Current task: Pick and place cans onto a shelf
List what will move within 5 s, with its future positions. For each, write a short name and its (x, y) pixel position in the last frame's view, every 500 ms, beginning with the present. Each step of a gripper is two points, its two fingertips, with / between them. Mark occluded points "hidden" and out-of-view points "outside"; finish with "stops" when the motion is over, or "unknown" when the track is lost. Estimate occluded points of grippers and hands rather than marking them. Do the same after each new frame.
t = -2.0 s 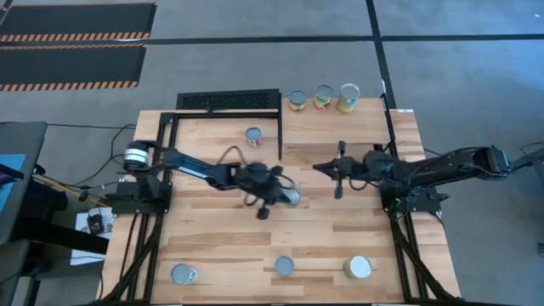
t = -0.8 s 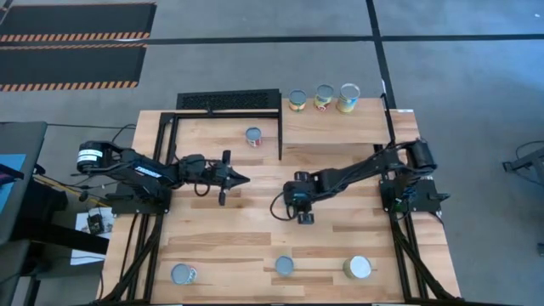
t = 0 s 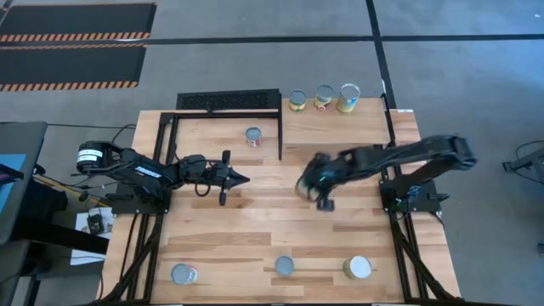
robot's left gripper: (250, 180)/(250, 180) (250, 179)/(250, 179) (250, 179)/(250, 179) (250, 178)/(250, 178) (250, 178)/(250, 178) (250, 179)/(250, 179) (250, 179)/(250, 179) (252, 178)/(252, 178) (257, 177)/(257, 178) (253, 166)/(253, 166) (249, 146)/(249, 147)
robot's right gripper: (309, 187)/(309, 187) (361, 124)/(361, 124) (362, 109)/(362, 109) (361, 109)/(362, 108) (363, 106)/(367, 104) (349, 113)/(350, 112) (322, 151)/(322, 151) (321, 173)/(321, 172) (325, 176)/(325, 175) stops

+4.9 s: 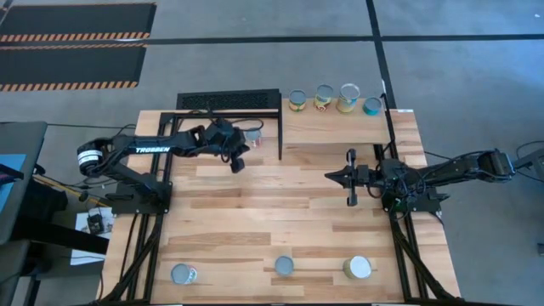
red and white can: (253, 137) (253, 137) (253, 137) (253, 137) (253, 137) (253, 138) (250, 141) (254, 147) (276, 145) (298, 128) (300, 119)
robot's left gripper: (249, 149)/(249, 149) (250, 142)/(251, 147) (254, 138)/(256, 144) (255, 138)/(256, 144) (253, 134)/(254, 145) (254, 137)/(254, 148) (253, 140)/(253, 144) (247, 156)/(247, 156) (272, 151)/(272, 151) (299, 128)/(299, 128) (299, 122)/(299, 123)

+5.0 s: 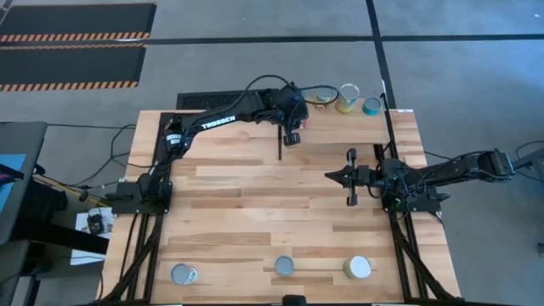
robot's left gripper: (299, 122)/(299, 123) (300, 118)/(301, 122) (306, 118)/(306, 119) (318, 138)/(318, 138) (293, 169)/(293, 169) (273, 190)/(273, 190) (268, 213)/(268, 213) (254, 235)/(254, 235) (224, 266)/(224, 266) (194, 282)/(195, 283) (184, 271)/(189, 280)
robot's right gripper: (325, 175)/(325, 174) (325, 175)/(325, 174) (325, 175)/(325, 174) (325, 176)/(325, 175) (325, 175)/(325, 175) (325, 175)/(325, 174) (325, 190)/(324, 189) (324, 200)/(324, 199) stops

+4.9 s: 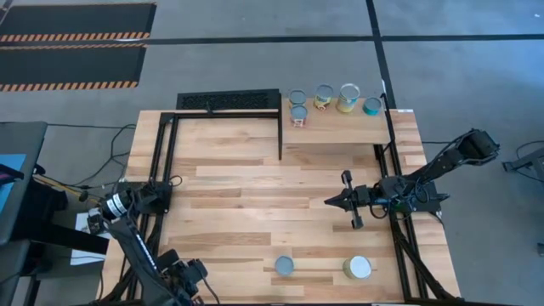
green, white and pink can: hidden hidden (275, 209) (285, 201) (294, 197) (295, 197) (295, 197) (295, 197) (298, 194) (301, 191) (315, 154)
robot's left gripper: (183, 272)/(188, 281) (191, 267)/(191, 269) (246, 226)/(246, 226) (288, 204)/(288, 204) (296, 196)/(296, 196) (297, 201)/(297, 202) (292, 202)/(291, 206) (274, 207)/(274, 207) (263, 201)/(263, 202) stops
robot's right gripper: (325, 203)/(325, 203) (325, 203)/(325, 203) (325, 203)/(325, 203) (324, 201)/(324, 201) (316, 192)/(316, 192) (316, 198)/(316, 198) (313, 200)/(313, 200) (301, 205)/(301, 204) (297, 207)/(296, 198) (298, 200)/(298, 199) (309, 161)/(309, 160)

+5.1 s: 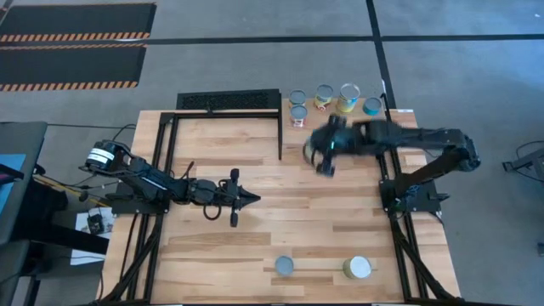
green, white and pink can: (319, 143) (326, 119) (325, 116) stops
robot's right gripper: (314, 146)/(314, 146) (323, 120)/(324, 119) (321, 115)/(322, 114) (317, 121)/(317, 120) (318, 119)/(319, 115) (318, 115)/(321, 108) (318, 152)/(318, 151) (326, 216)/(326, 216) (354, 264)/(354, 263) (359, 262)/(359, 262) (353, 237)/(353, 237)

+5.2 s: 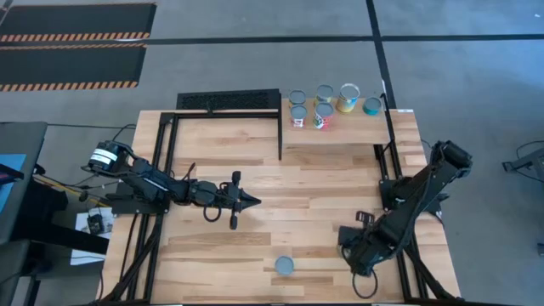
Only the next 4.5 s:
large pale green can: hidden hidden (358, 261) (358, 260) (357, 259) (357, 258) (360, 252) hidden (363, 241) (362, 244)
robot's right gripper: (353, 247)/(353, 246) (353, 243)/(353, 243) (351, 230)/(351, 229) (355, 242)/(355, 242) (361, 256)/(361, 251) (363, 296)/(363, 295) (350, 267)/(351, 266) (356, 245)/(356, 244) (362, 238)/(381, 235) (349, 234)/(371, 233)

